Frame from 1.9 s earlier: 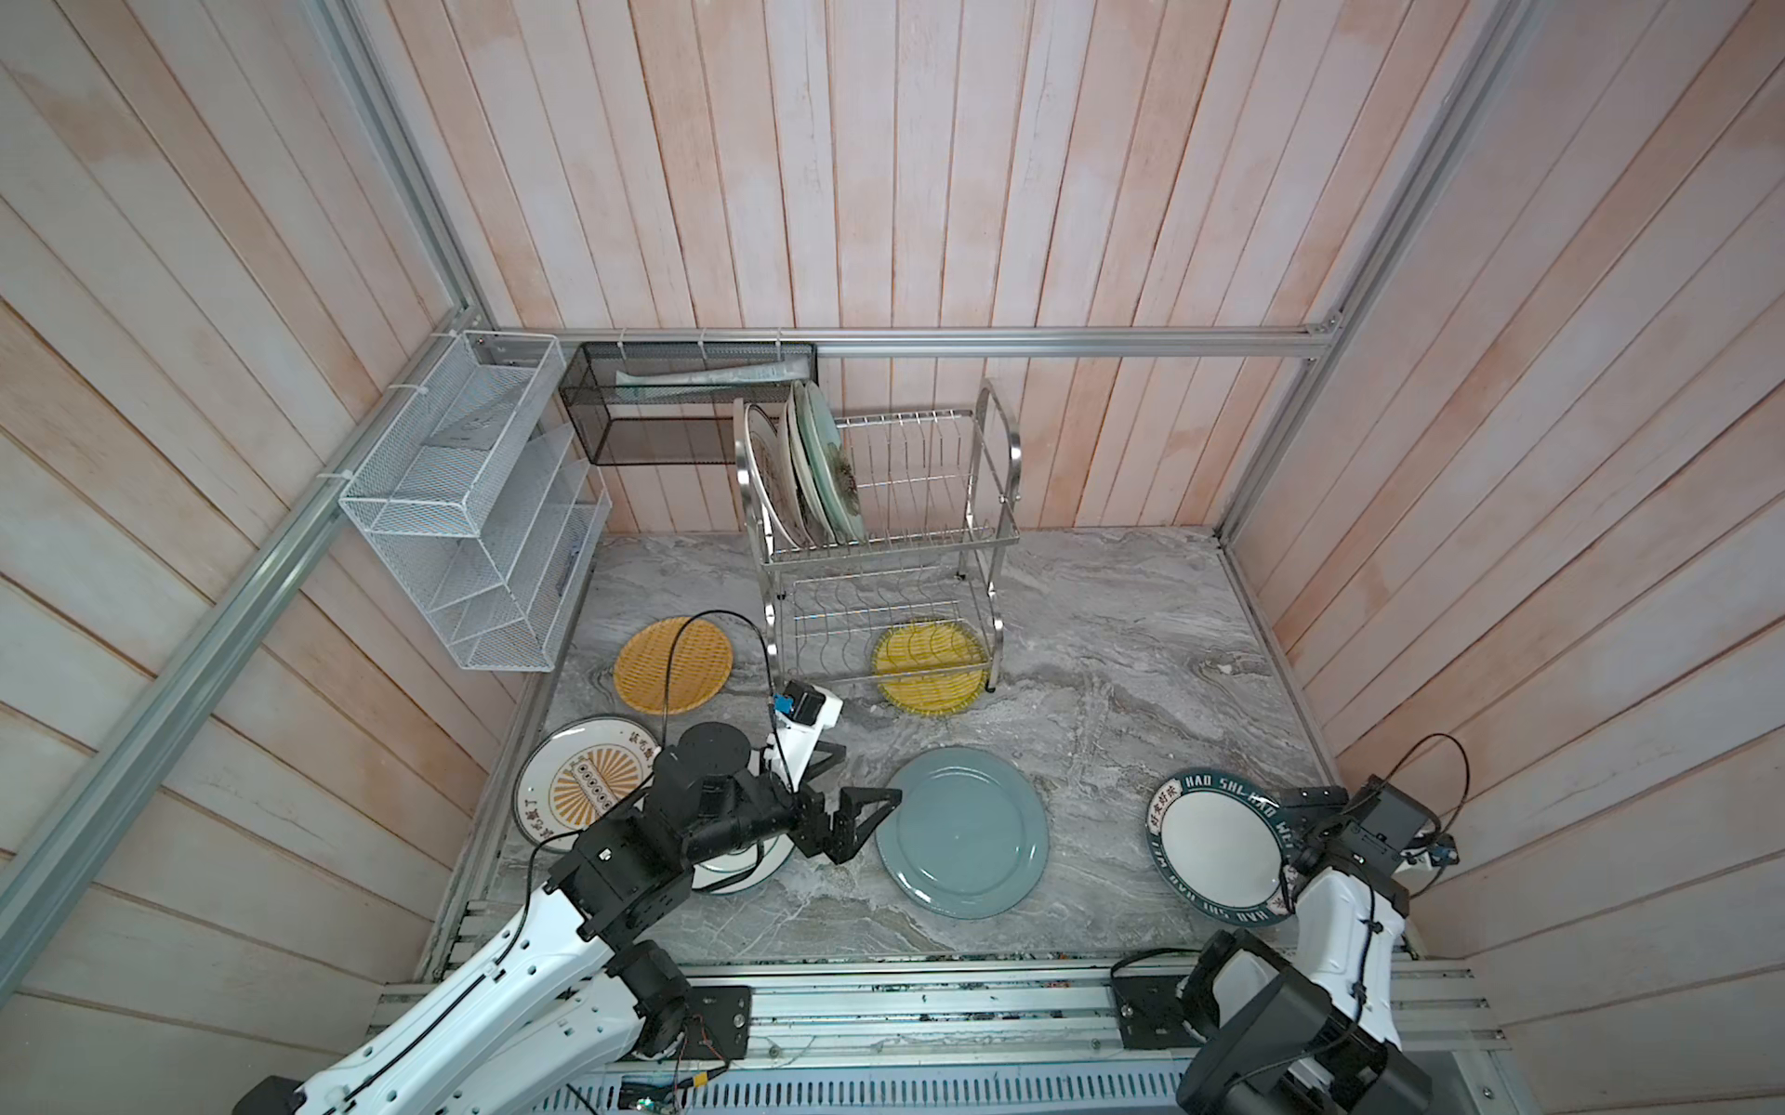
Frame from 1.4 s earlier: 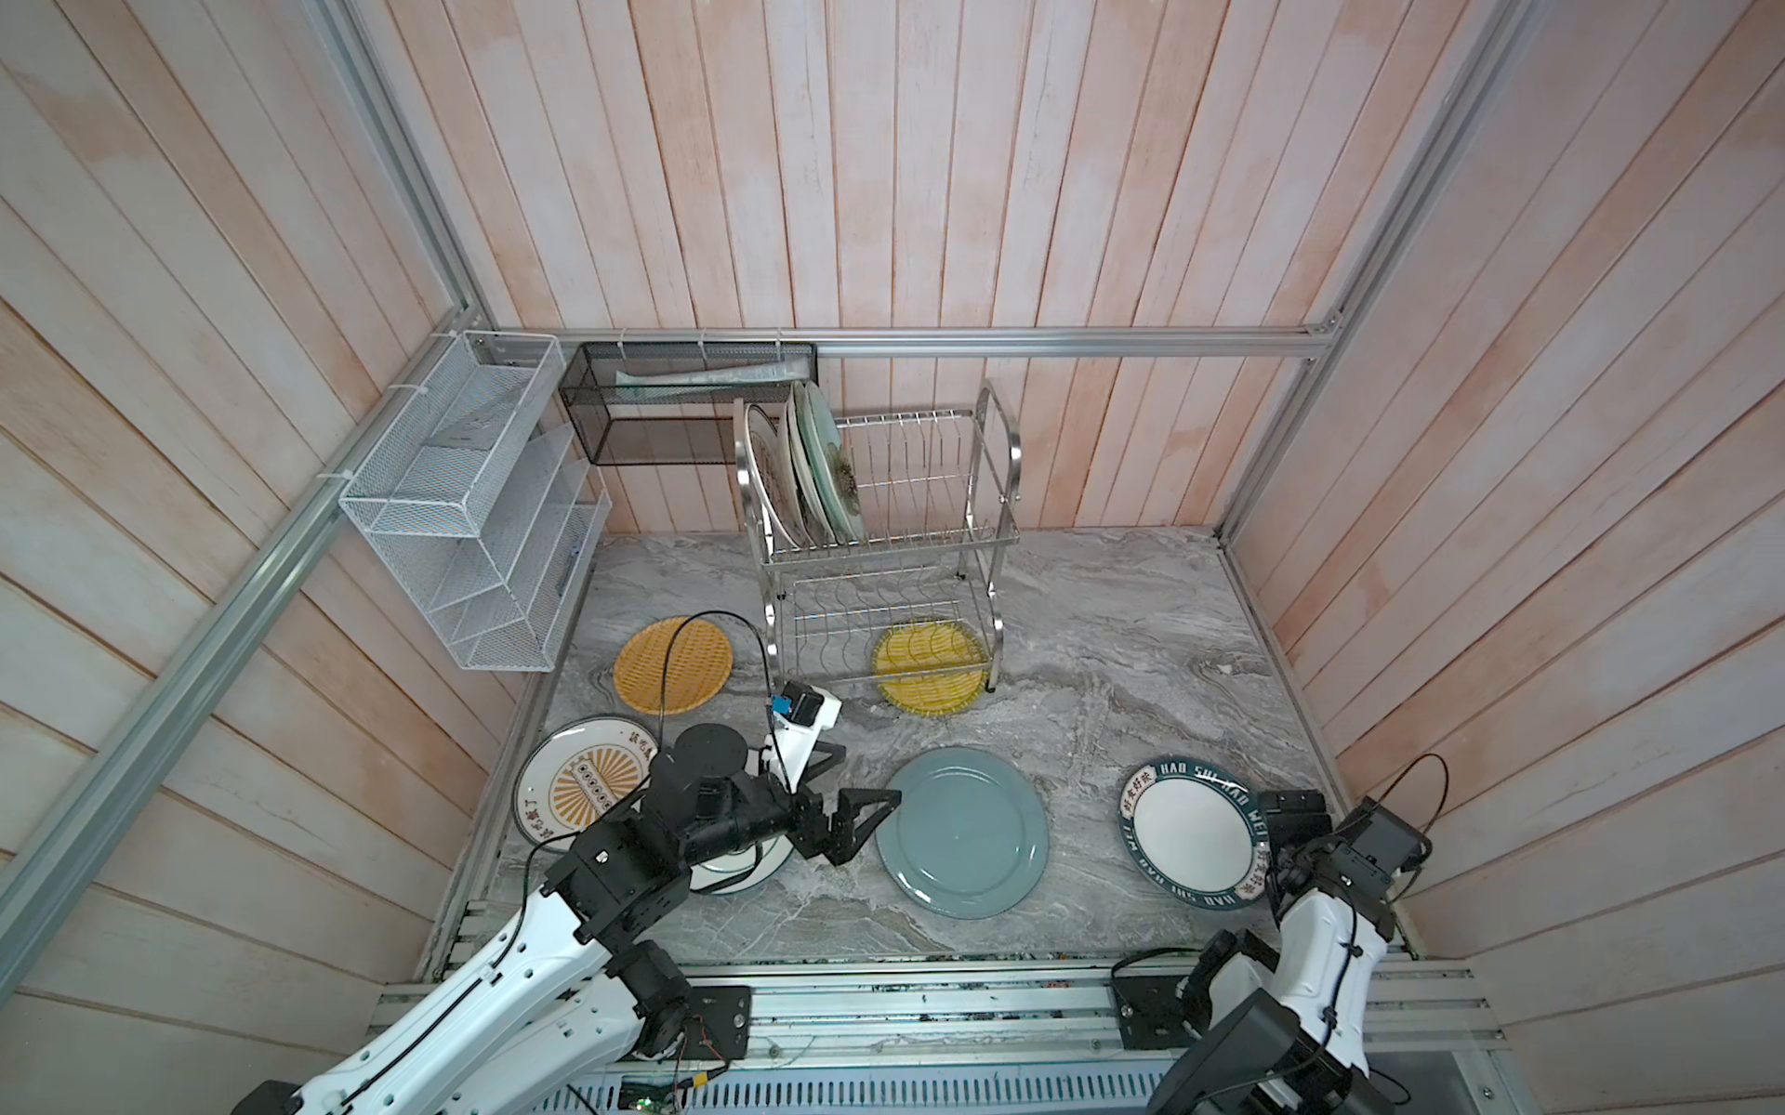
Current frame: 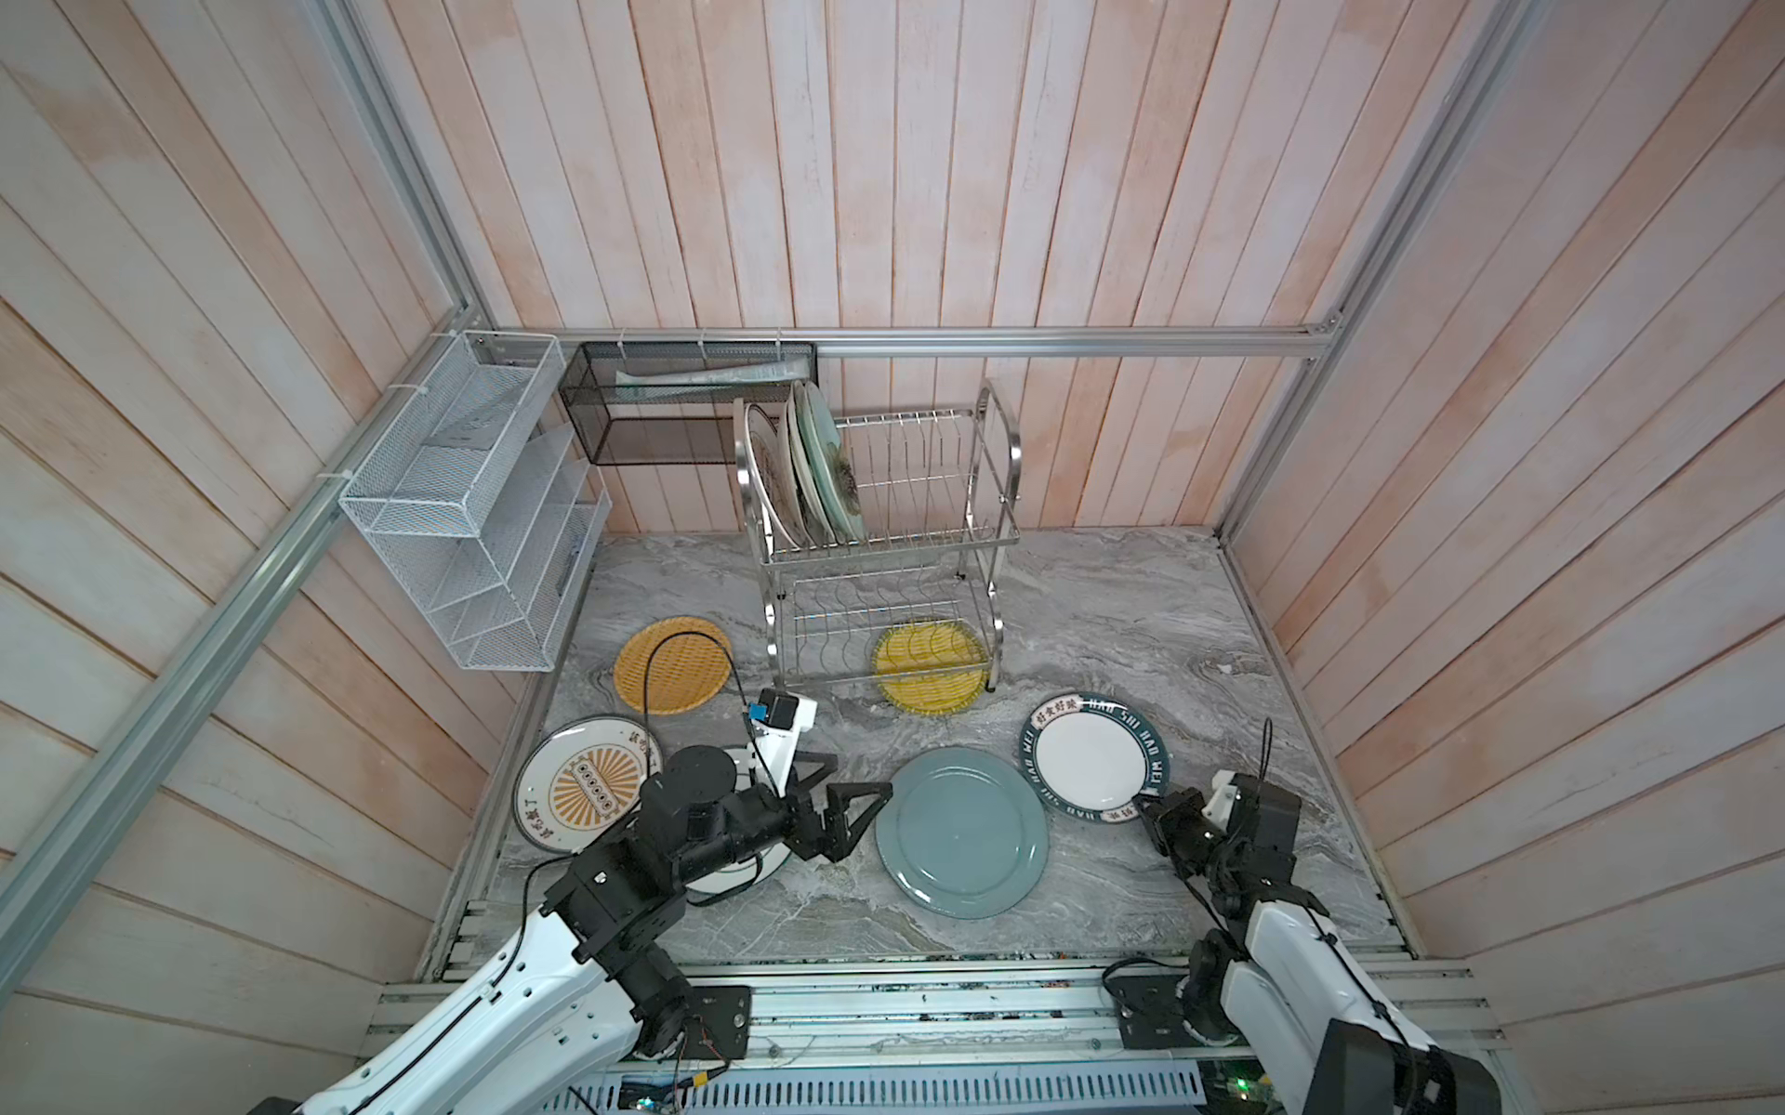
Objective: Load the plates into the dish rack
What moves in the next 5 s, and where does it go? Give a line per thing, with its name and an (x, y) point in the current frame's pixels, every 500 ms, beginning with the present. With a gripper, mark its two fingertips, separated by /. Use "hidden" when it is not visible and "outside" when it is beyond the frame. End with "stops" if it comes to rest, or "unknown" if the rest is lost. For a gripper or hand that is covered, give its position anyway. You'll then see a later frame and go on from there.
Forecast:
white plate with dark green lettered rim: (1093, 758) (1097, 723) (1049, 714) (1023, 722) (1007, 728) (992, 736) (977, 731) (992, 667) (965, 501) (924, 369) (900, 388)
robot's left gripper: (839, 761)/(890, 790) (846, 760)/(889, 769) (906, 766)/(953, 760) (927, 751)/(962, 737) (933, 752)/(954, 742) (946, 745)/(948, 744) (908, 762)/(910, 761) (917, 721)/(920, 721) (927, 537)/(932, 536) (888, 391)/(893, 390) (854, 383)/(858, 382)
robot's right gripper: (1138, 802)/(1139, 804) (1142, 783)/(1143, 787) (1101, 746)/(1102, 749) (1067, 757)/(1068, 759) (1063, 756)/(1065, 759) (1060, 757)/(1061, 759) (1049, 708)/(1067, 733) (1034, 699)/(1064, 719) (1033, 725)/(1061, 740) (1034, 737)/(1063, 750) (1033, 746)/(1060, 754)

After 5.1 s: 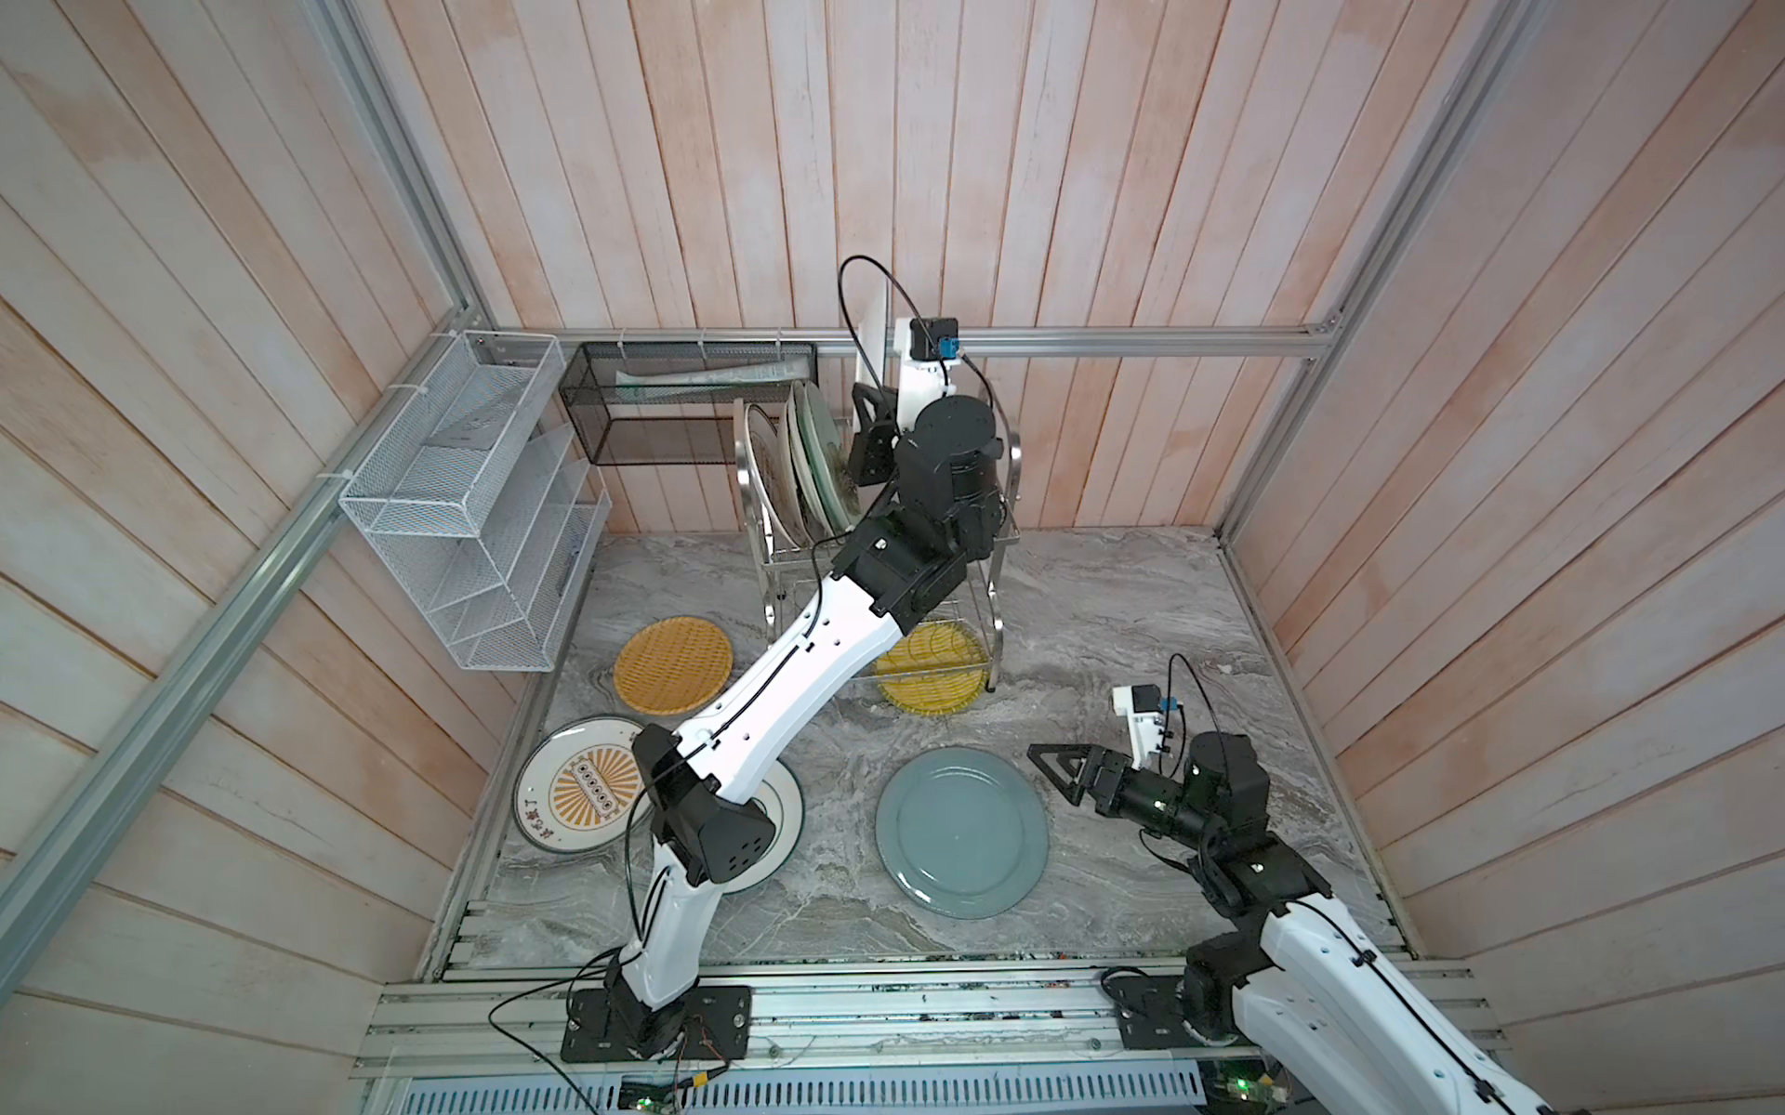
white plate with dark green lettered rim: (895, 396) (884, 413) (873, 422) (873, 436) (878, 446) (883, 448) (882, 452) (870, 455) (858, 458) (851, 460) hidden
robot's left gripper: (856, 386)/(860, 386) (863, 405)/(867, 405) (850, 422)/(853, 422) (849, 440)/(853, 439) (875, 434)/(884, 434) (876, 440)/(886, 439) (874, 451)/(892, 449) (857, 441)/(881, 438) (855, 436)/(886, 432) (852, 428)/(887, 423) (852, 417)/(893, 412)

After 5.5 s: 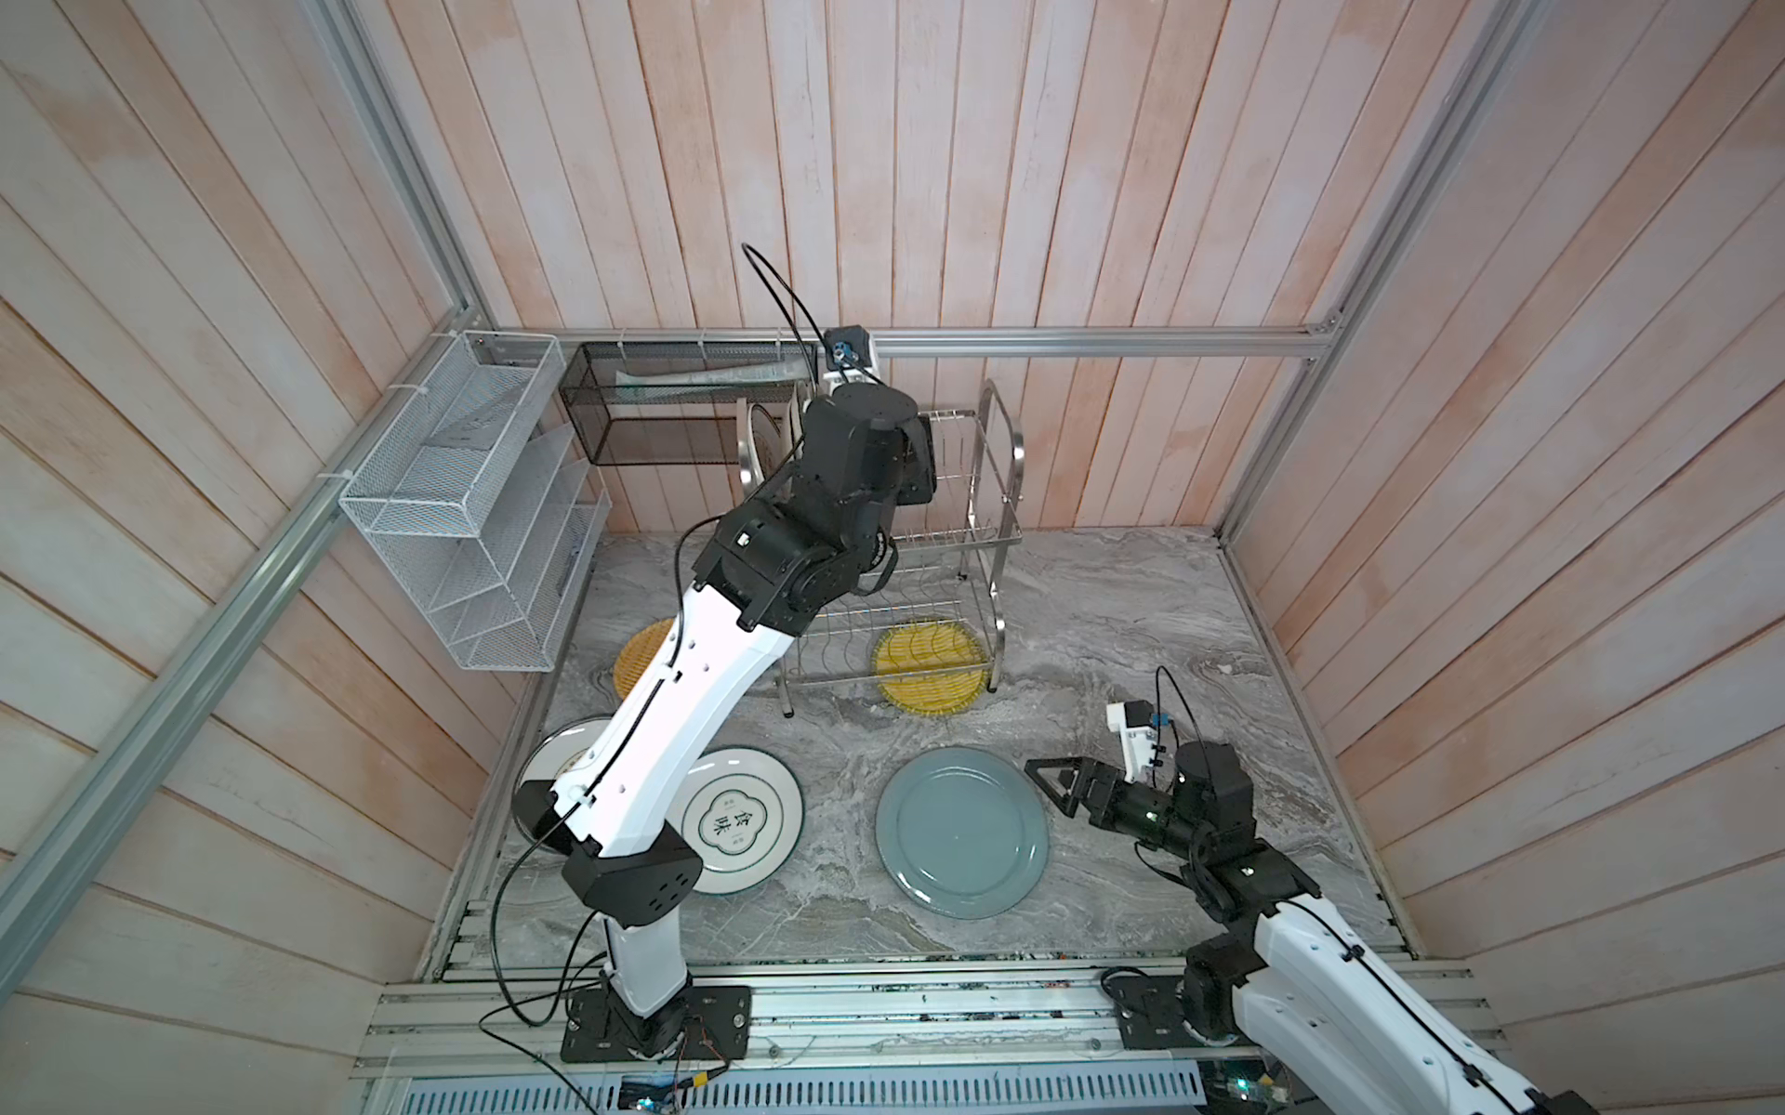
orange woven-pattern plate: (672, 663) hidden (672, 663) (672, 663) (672, 663) (672, 663) (675, 663) (670, 651) (665, 640) (673, 636) (734, 668)
robot's left gripper: (852, 427)/(913, 421) (807, 499)/(894, 497) (747, 660)/(822, 653) (716, 769)/(772, 728) (694, 742)/(709, 690) (680, 736)/(685, 691) (677, 723)/(679, 683) (683, 708)/(682, 681) (678, 689)/(678, 685) (658, 673)/(658, 669) (664, 718)/(665, 714)
robot's right gripper: (1029, 765)/(1060, 776) (1027, 767)/(1060, 780) (1026, 766)/(1059, 779) (1020, 765)/(1053, 775) (1017, 762)/(1049, 767) (1006, 768)/(1036, 768) (967, 782)/(996, 774) (964, 774)/(994, 767) (964, 766)/(995, 760) (967, 729)/(1008, 718) (927, 741)/(976, 690)

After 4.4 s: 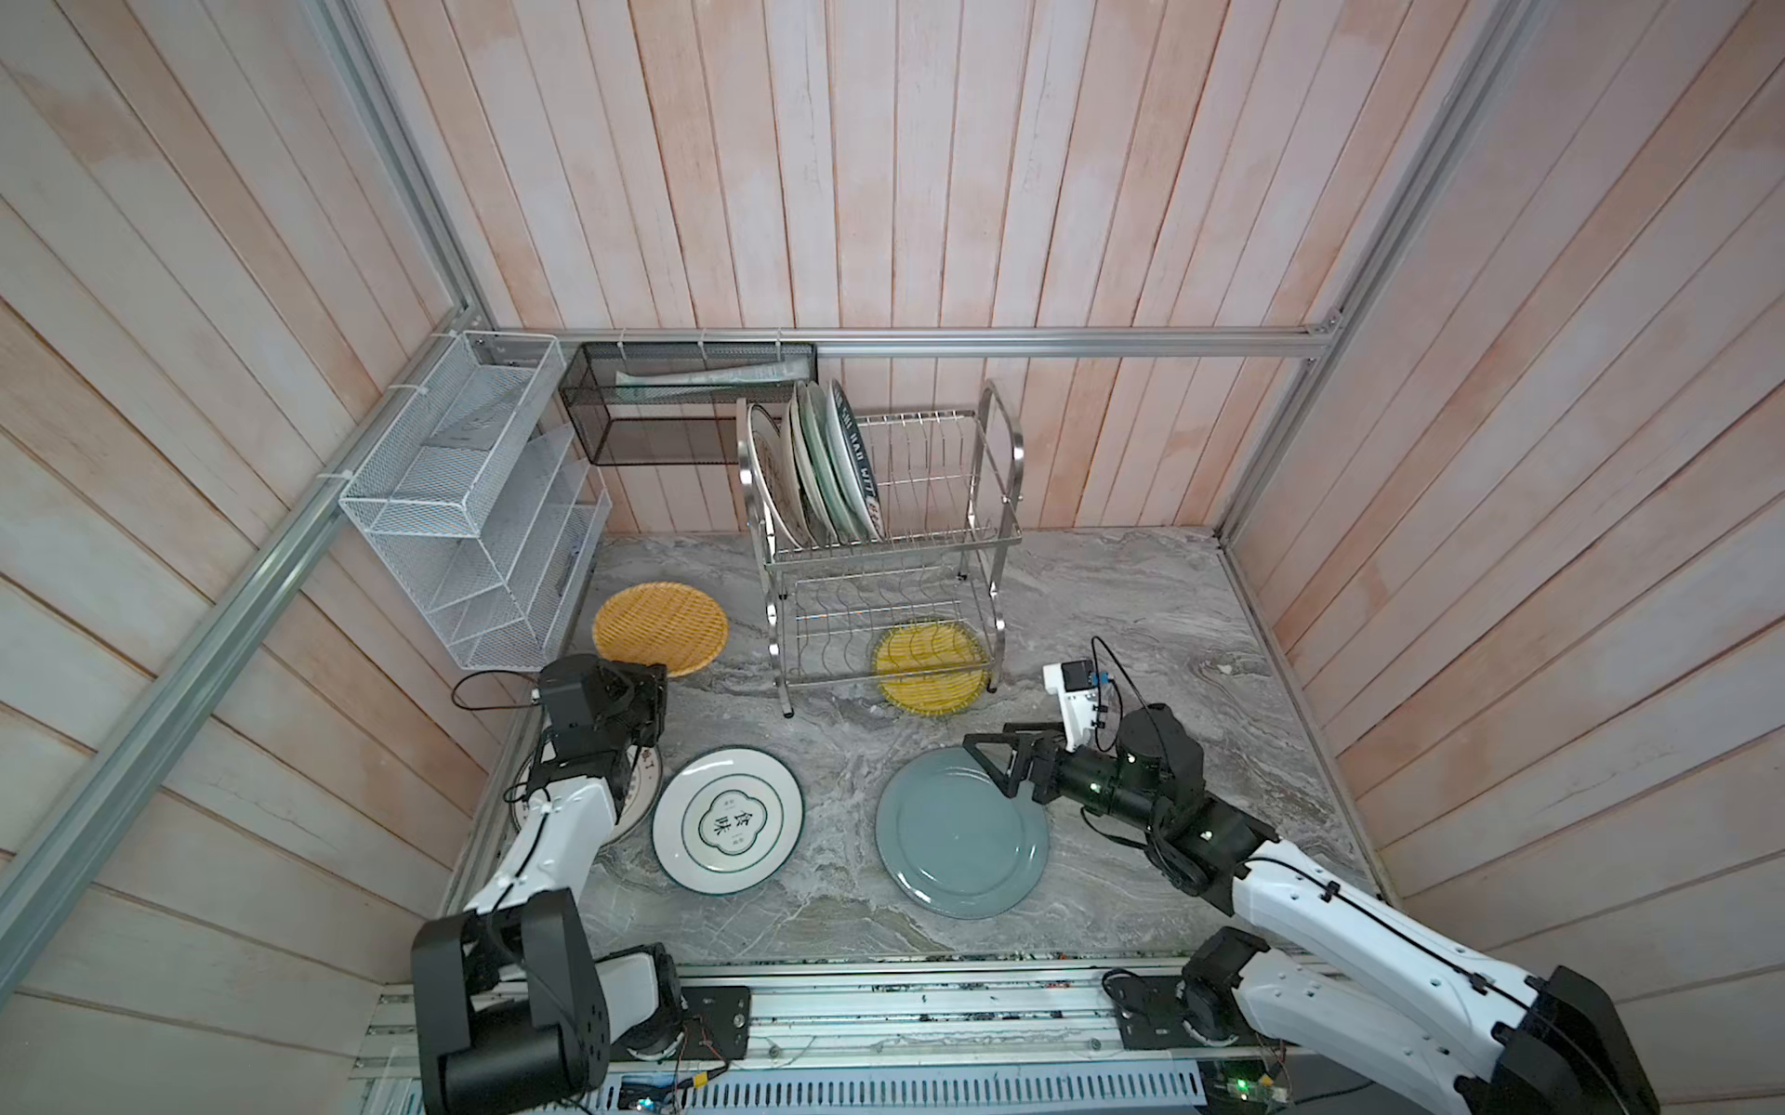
orange woven-pattern plate: (661, 630) (721, 661) (782, 693) (826, 685) (832, 685) (830, 690) (837, 686) (867, 644) (898, 424) (903, 432) (905, 444)
robot's left gripper: (662, 670)/(662, 666) (658, 708)/(658, 704) (742, 732)/(743, 727) (810, 727)/(812, 722) (817, 726)/(818, 721) (815, 726)/(818, 722) (795, 736)/(823, 683) (703, 651)/(748, 645) (688, 691)/(761, 717) (704, 699)/(777, 730) (706, 700)/(779, 732)
robot's right gripper: (967, 738)/(1004, 729) (937, 734)/(987, 694) (887, 781)/(916, 708) (867, 772)/(880, 711) (855, 759)/(862, 721) (850, 734)/(852, 723) (852, 727)/(854, 721) (897, 700)/(901, 693) (916, 484)/(922, 479) (932, 413)/(938, 412) (910, 442)/(915, 442)

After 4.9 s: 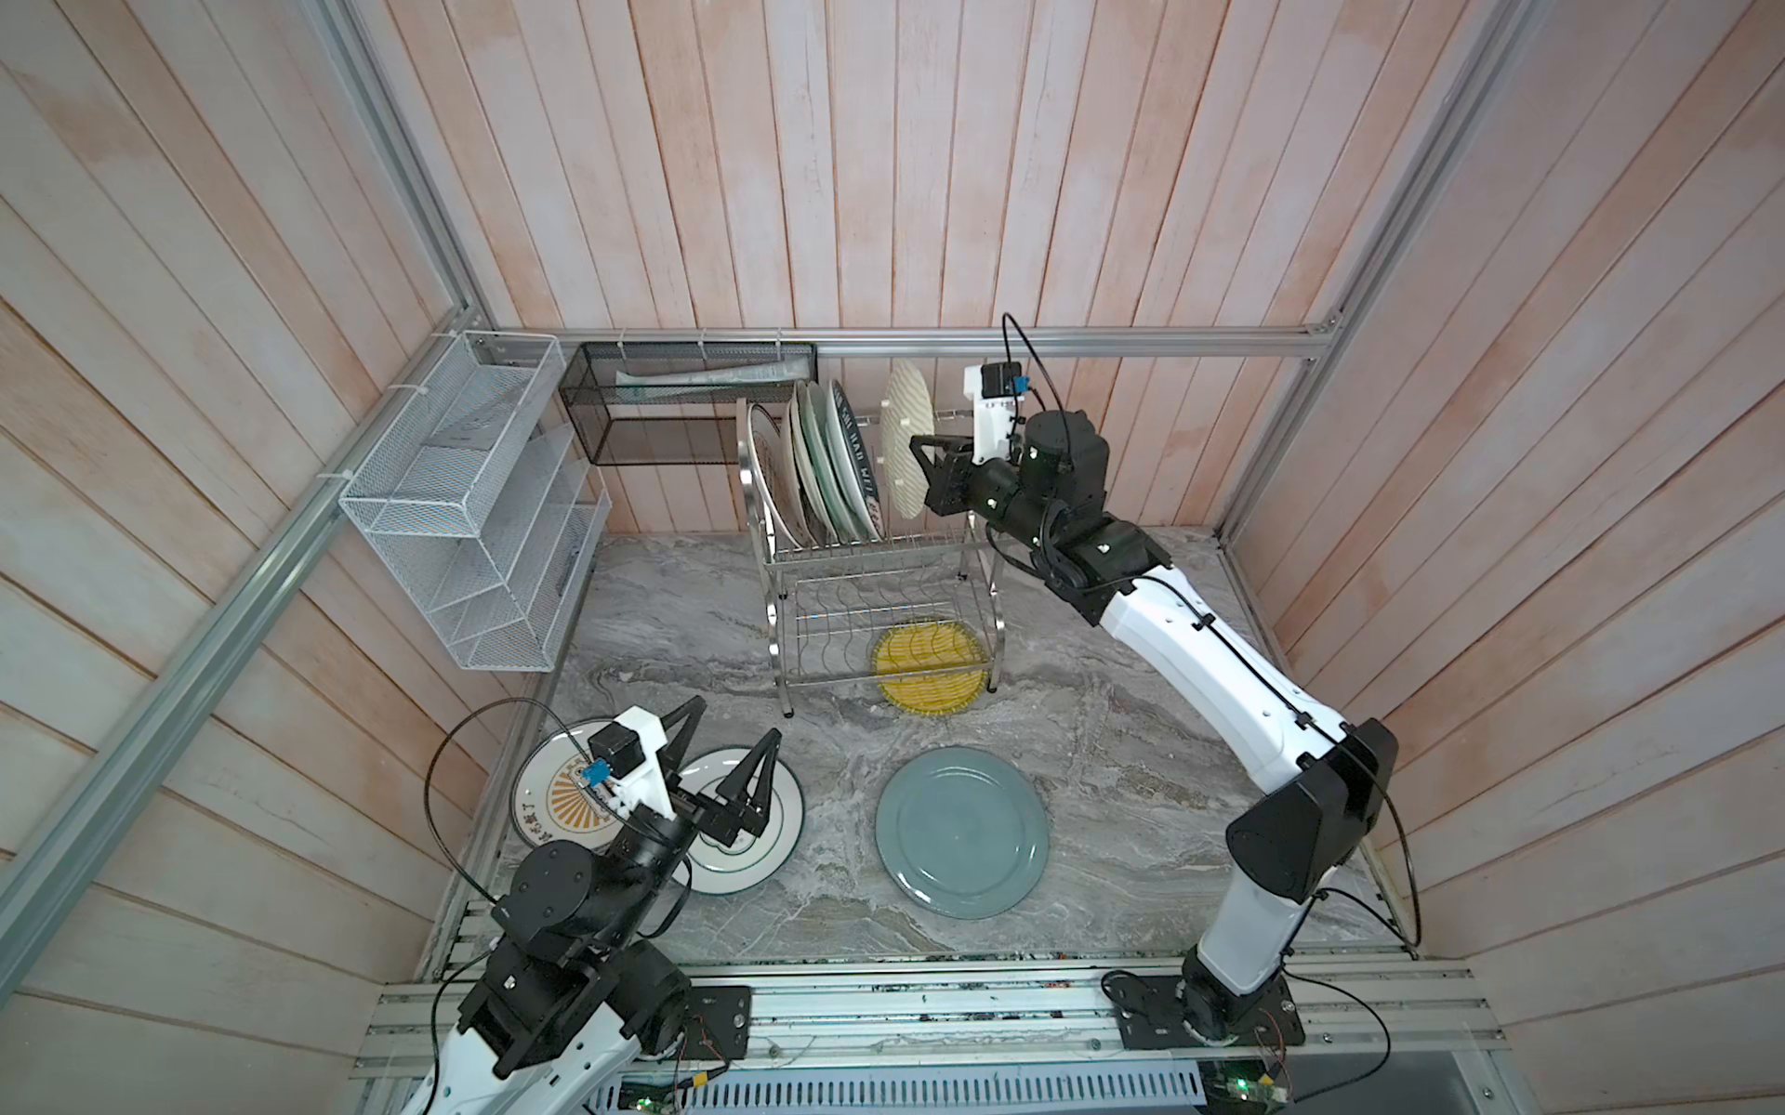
orange woven-pattern plate: (906, 440) (898, 457) (892, 457) (888, 462) (885, 469) stops
robot's left gripper: (706, 700)/(779, 732) (706, 700)/(779, 732) (706, 700)/(779, 732) (706, 700)/(779, 732) (706, 700)/(779, 732) (706, 700)/(779, 732) (706, 700)/(779, 732) (706, 701)/(778, 732) (653, 768)/(708, 737) (623, 863)/(653, 793) (622, 806)/(648, 734)
robot's right gripper: (910, 441)/(915, 440) (902, 452)/(906, 451) (892, 451)/(897, 451) (884, 457)/(889, 457) (882, 469)/(890, 467) (872, 482)/(892, 477) (864, 483)/(889, 477) (873, 490)/(901, 482) (915, 552)/(977, 527) (932, 613)/(985, 585) (915, 651)/(962, 619)

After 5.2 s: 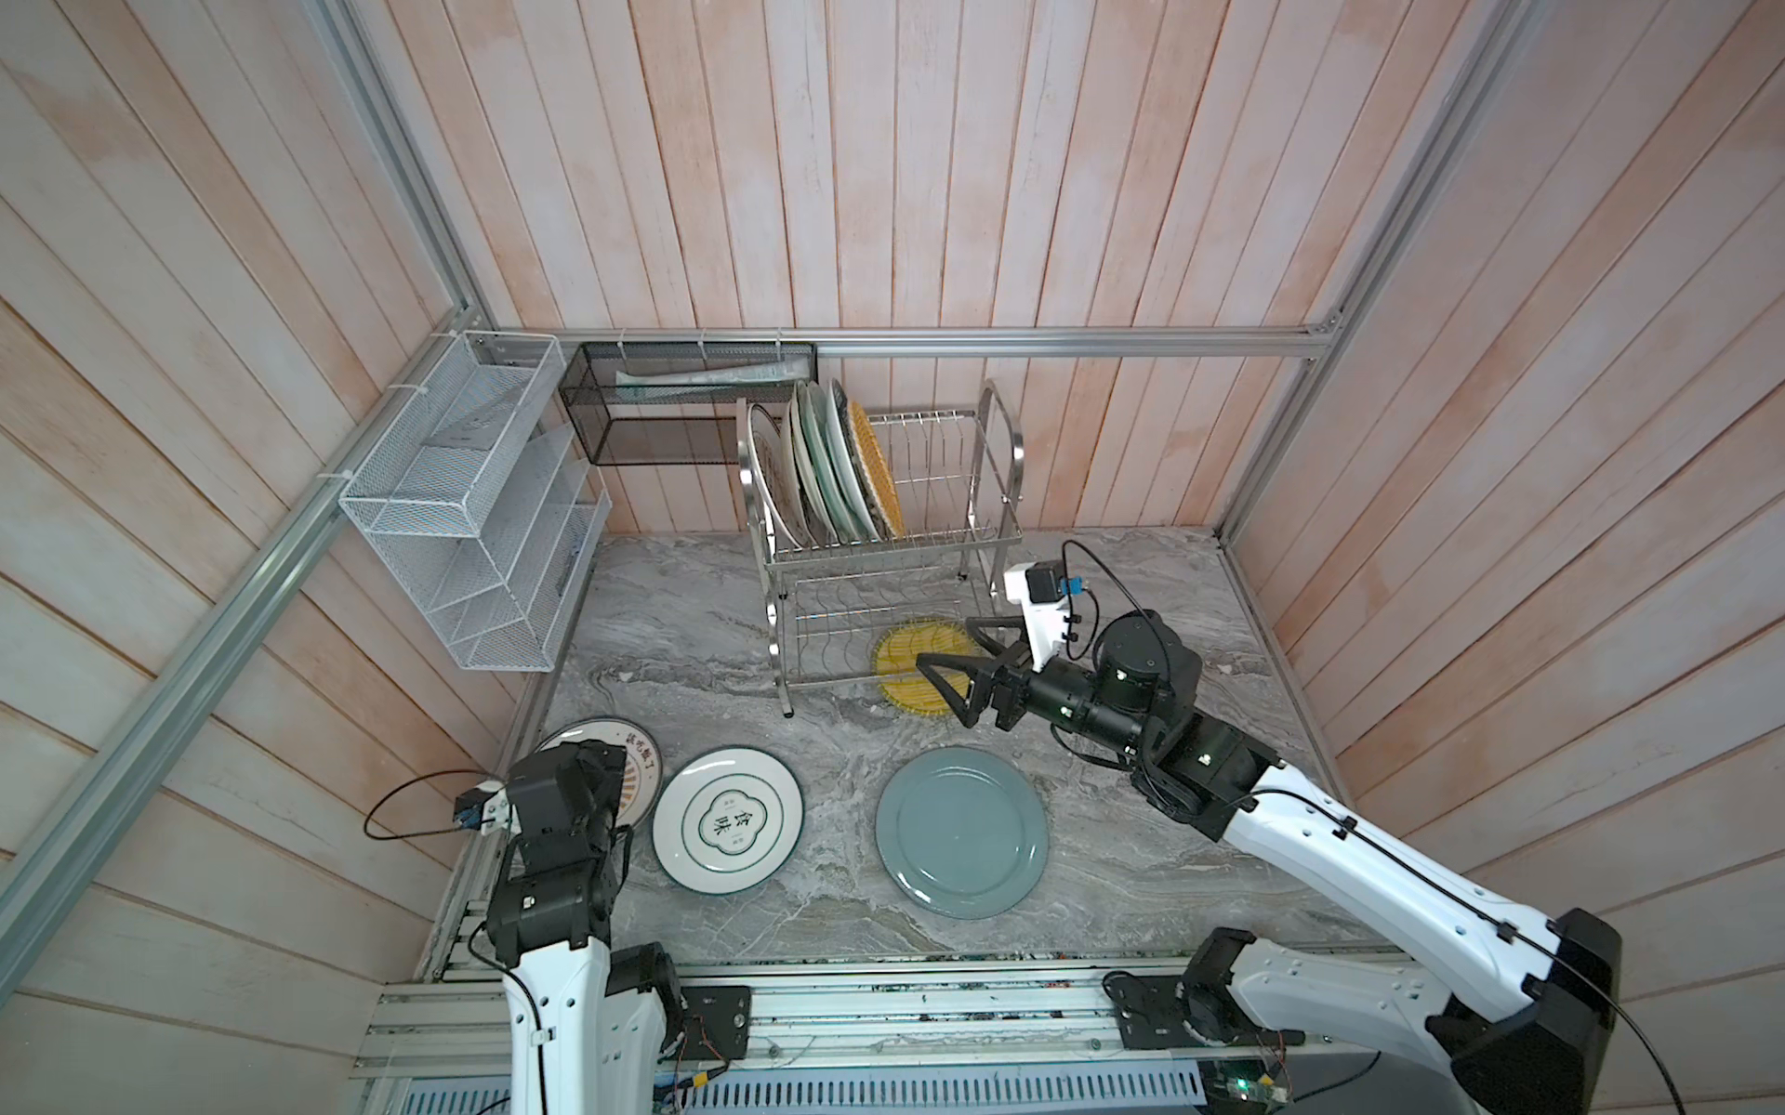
white plate with orange sunburst: (589, 780) (589, 780) (589, 780) (589, 780) (589, 781) (589, 783) (594, 755) (646, 727) (714, 704) (754, 697) (770, 696)
robot's left gripper: (585, 815)/(598, 743) (600, 877)/(601, 809) (606, 881)/(598, 820) (588, 857)/(578, 813) (590, 848)/(587, 835) (585, 838)/(585, 835) (575, 812)/(575, 808) (619, 787)/(619, 783) (685, 758)/(686, 755) (726, 743)/(728, 740) (726, 740)/(728, 737)
robot's right gripper: (919, 658)/(964, 625) (880, 731)/(920, 685) (851, 780)/(891, 732) (851, 776)/(893, 730) (851, 772)/(896, 728) (862, 770)/(908, 728) (876, 757)/(926, 710) (873, 768)/(914, 694) (841, 789)/(860, 706) (818, 765)/(824, 707) (802, 758)/(802, 736)

